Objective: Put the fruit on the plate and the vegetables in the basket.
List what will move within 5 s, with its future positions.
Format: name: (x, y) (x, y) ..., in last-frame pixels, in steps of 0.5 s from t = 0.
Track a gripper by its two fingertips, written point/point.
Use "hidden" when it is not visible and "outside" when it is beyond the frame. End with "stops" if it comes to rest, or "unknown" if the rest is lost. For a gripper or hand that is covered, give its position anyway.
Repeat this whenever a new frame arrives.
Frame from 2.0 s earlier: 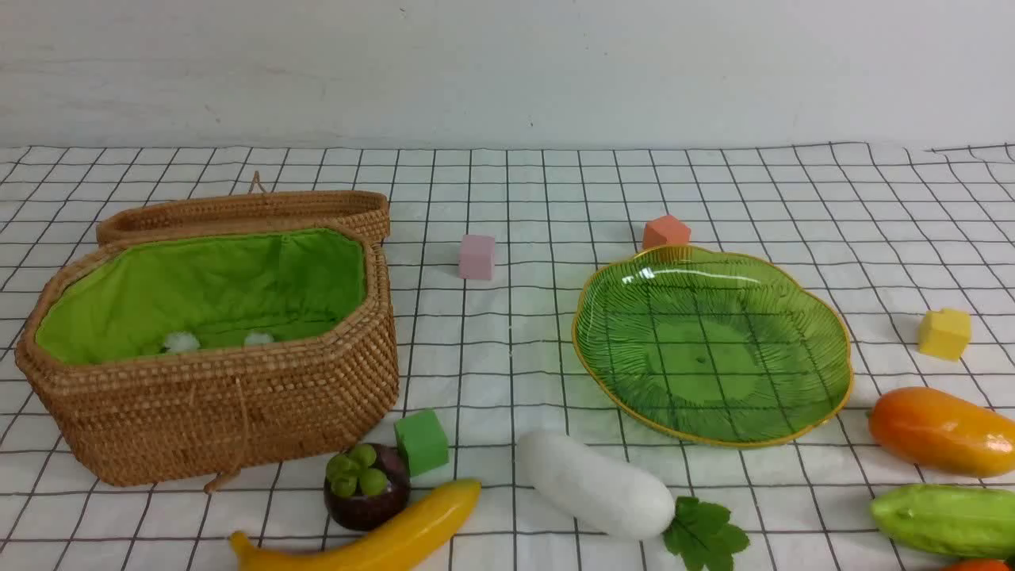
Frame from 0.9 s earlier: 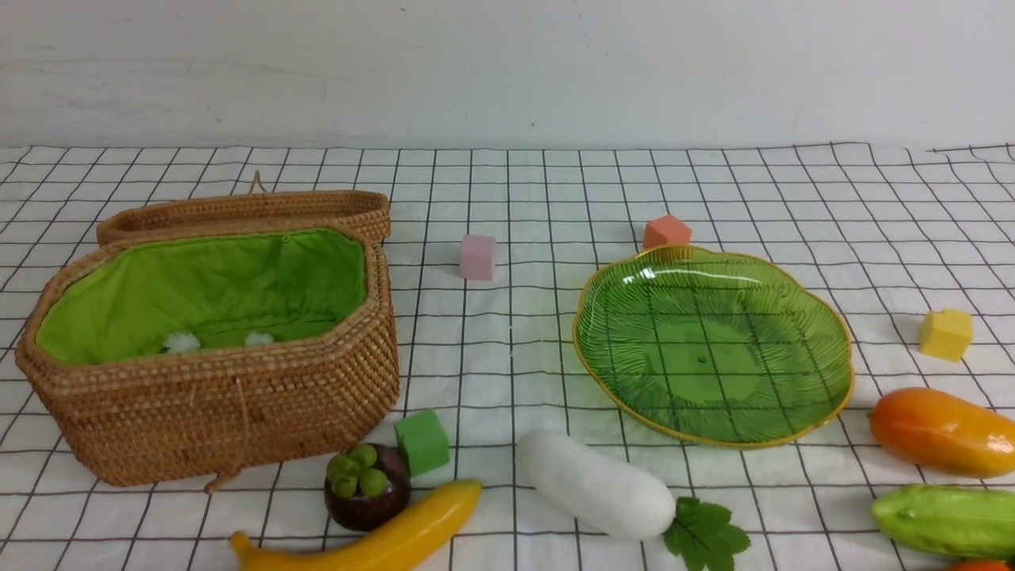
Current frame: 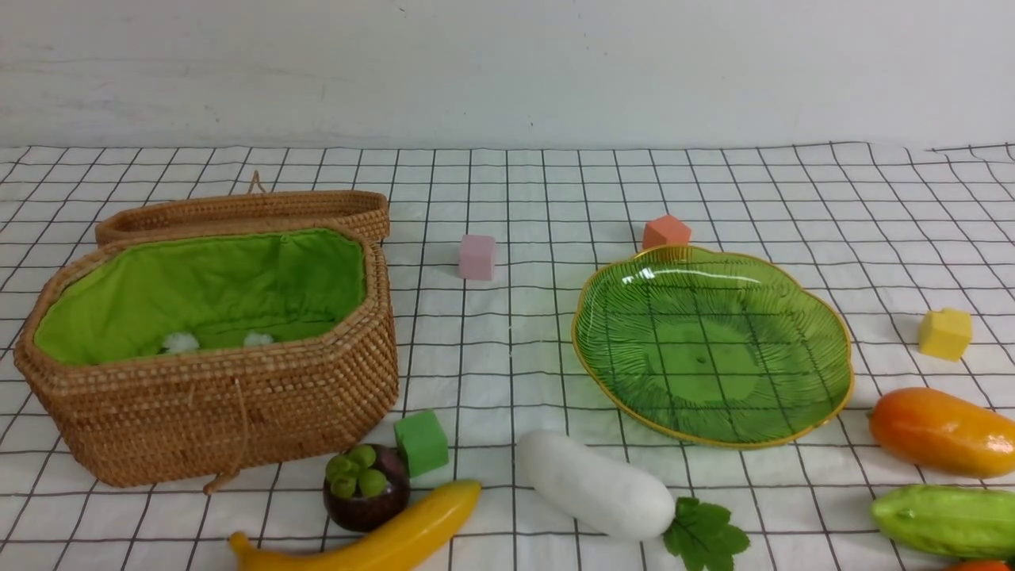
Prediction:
yellow banana: (365, 546) (365, 546) (365, 546) (365, 546) (365, 546) (365, 546) (441, 449) (529, 338) (609, 260) (657, 316) (704, 373)
dark purple mangosteen: (366, 485) (366, 485) (366, 485) (366, 485) (366, 485) (366, 485) (357, 481) (345, 476) (336, 474) (338, 481) (339, 487)
robot's left gripper: outside outside outside (102, 311)/(143, 306) (263, 547)/(297, 568) (302, 530)/outside outside outside (624, 252)/(635, 288) (677, 310)/(688, 342) (623, 322)/(652, 377)

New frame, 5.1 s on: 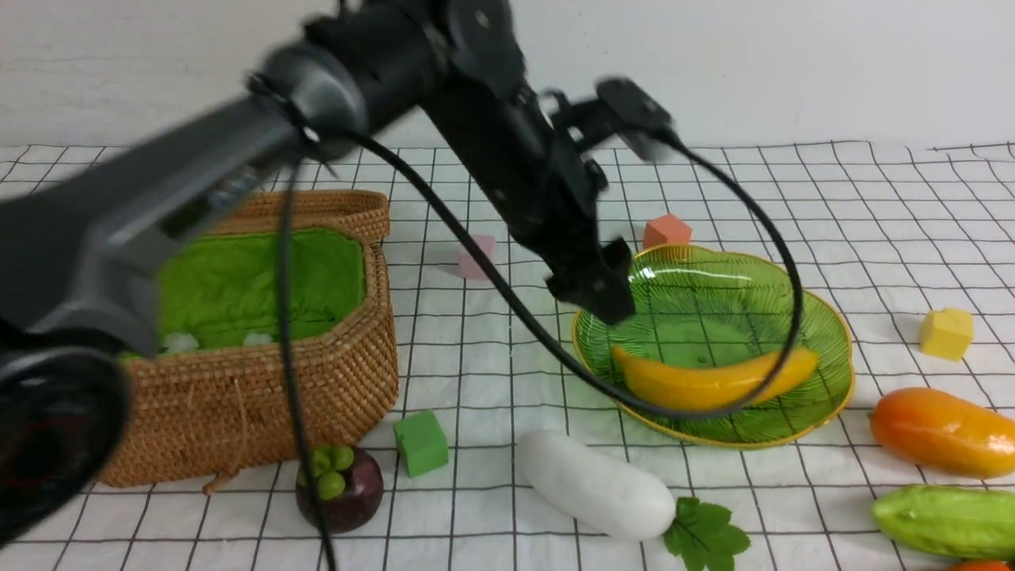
dark purple mangosteen: (339, 489) (339, 489) (340, 488) (349, 484) (449, 346) (607, 258) (708, 295) (731, 319) stops
robot's left gripper: (584, 265)/(620, 319) (309, 343)/(373, 369) (290, 481)/(371, 468) (310, 498)/(381, 493) (388, 366)/(458, 360) (630, 242)/(694, 239) (627, 287)/(700, 279) (418, 58)/(482, 64) outside outside outside

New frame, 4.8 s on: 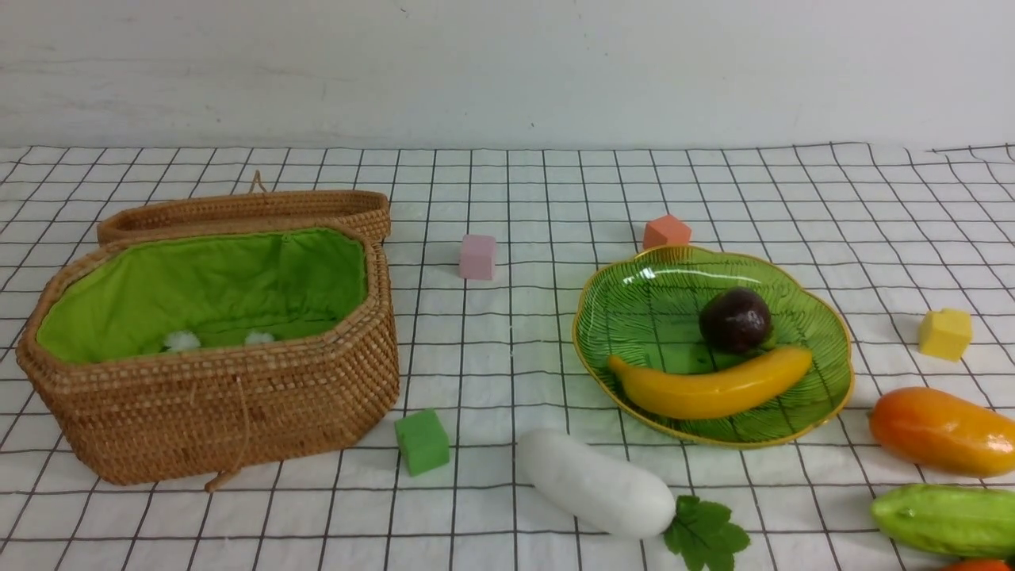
white radish with leaves: (615, 493) (615, 493) (615, 493) (615, 493) (615, 493) (615, 493) (615, 493) (615, 493) (615, 494) (615, 495) (537, 383)
robot's right gripper: outside outside outside outside outside outside outside outside (682, 347)/(698, 330) (565, 522)/(609, 460) (531, 465)/(567, 423)

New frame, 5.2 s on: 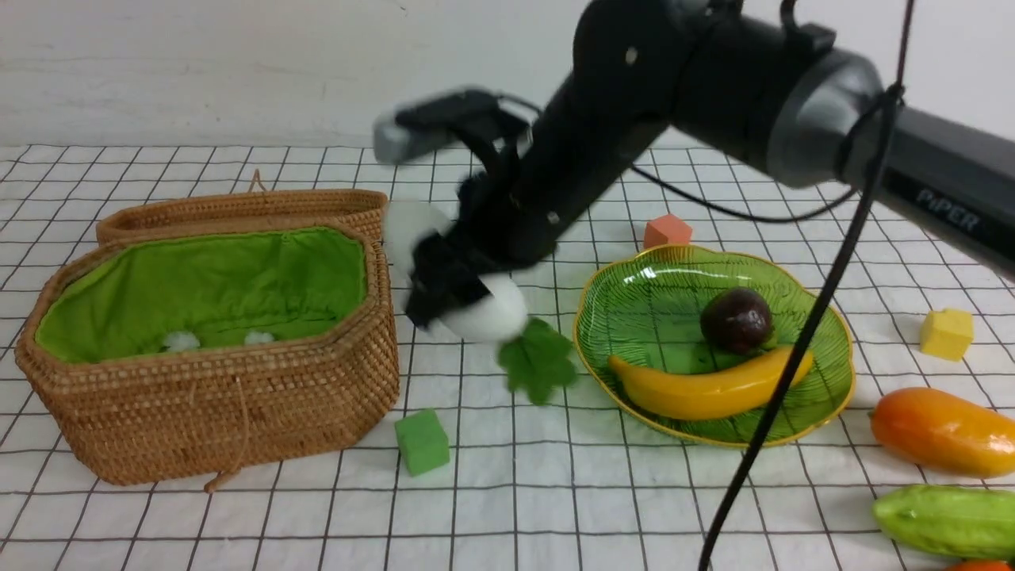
white radish with leaves: (471, 289) (276, 246) (162, 313) (198, 349) (219, 352) stops
orange mango: (945, 431) hidden (945, 431) (945, 431) (945, 431) (946, 432) (953, 389) (923, 310) (659, 275) (662, 328) (657, 323)
robot's right gripper: (428, 334)/(472, 301) (169, 208)/(224, 170) (205, 227)/(270, 183) (753, 171)/(820, 122) (1004, 400)/outside (936, 413)/(990, 359) (909, 489)/(942, 440) (893, 297)/(944, 268) (616, 299)/(658, 276) (639, 293)/(690, 262) (926, 402)/(949, 354)

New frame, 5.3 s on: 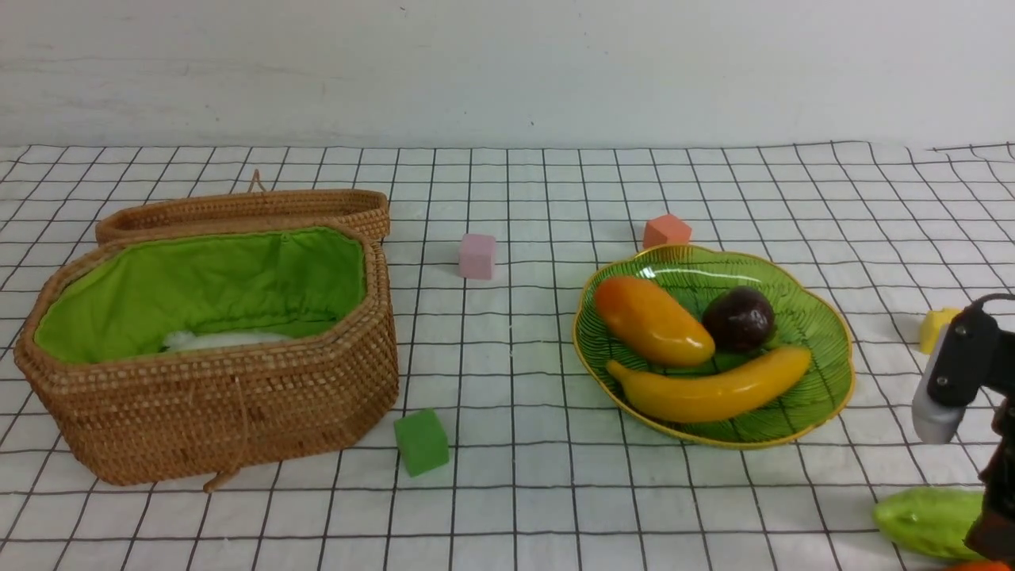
green bitter gourd: (961, 523) (952, 511) (858, 236) (618, 247) (378, 257) (282, 276) (281, 301) (281, 316) stops
orange carrot with leaves: (983, 568) (983, 568) (971, 566) (971, 566) (971, 566) hidden hidden hidden (875, 490) (230, 127) (266, 262)
robot's right gripper: (979, 545)/(991, 485) (939, 543)/(954, 495) (828, 262)/(860, 230) (334, 138)/(382, 111) (249, 263)/(294, 234) (330, 264)/(373, 205) (900, 427)/(895, 350) outside/(927, 569) (835, 523)/(835, 481) (181, 132)/(210, 94) (241, 282)/(268, 245)

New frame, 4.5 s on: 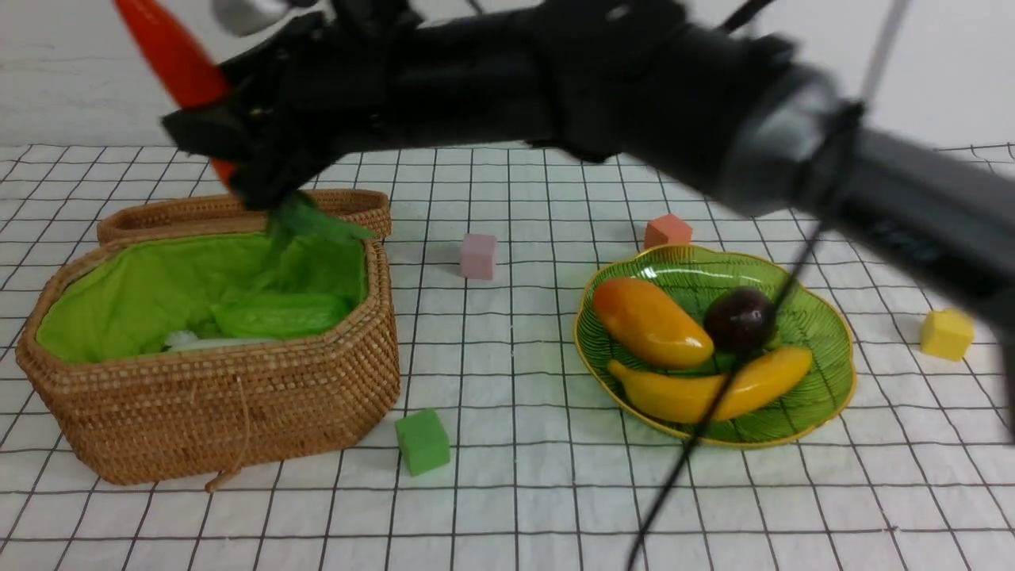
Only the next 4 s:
green bitter gourd: (281, 316) (281, 316) (284, 319) (266, 333) stops
orange carrot with leaves: (230, 127) (266, 262) (214, 306) (217, 320) stops
robot's right gripper: (181, 132)/(210, 94) (241, 282)/(268, 245) (288, 250)/(333, 203) (972, 143)/(972, 143) outside outside outside outside outside

